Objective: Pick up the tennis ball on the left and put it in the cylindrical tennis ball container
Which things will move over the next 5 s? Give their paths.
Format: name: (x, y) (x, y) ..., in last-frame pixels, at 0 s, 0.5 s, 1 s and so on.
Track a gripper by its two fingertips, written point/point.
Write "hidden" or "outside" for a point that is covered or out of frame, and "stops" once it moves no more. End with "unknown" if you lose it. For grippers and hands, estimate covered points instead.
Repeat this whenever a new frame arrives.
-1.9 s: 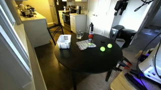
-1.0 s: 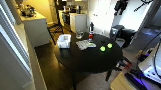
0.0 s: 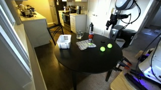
gripper: (112, 28)/(107, 30) (111, 34)/(106, 37) (110, 37)/(106, 40) (110, 37)/(106, 40) (110, 38)/(106, 41) (106, 42)/(102, 45) (103, 45)/(100, 48) (104, 46)/(101, 49) (104, 47)/(101, 50) (104, 48)/(101, 50) (102, 47)/(100, 49)

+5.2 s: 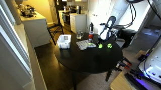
green tennis ball: (100, 46) (96, 40) (93, 37) (91, 35) (90, 32) (91, 30) (93, 30) (94, 31) (93, 31) (92, 31) (92, 32)
gripper: (101, 45)/(99, 47) (98, 40)/(95, 41) (95, 36)/(92, 37) (93, 35)/(89, 35) (91, 32)/(88, 32) (93, 30)/(90, 30) (95, 29)/(92, 30) (96, 29)/(92, 31) (95, 29)/(92, 30) (93, 27)/(90, 29) (93, 30)/(90, 32)

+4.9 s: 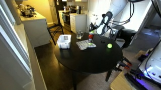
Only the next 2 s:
green tennis ball: (92, 31) (91, 33) (91, 39) stops

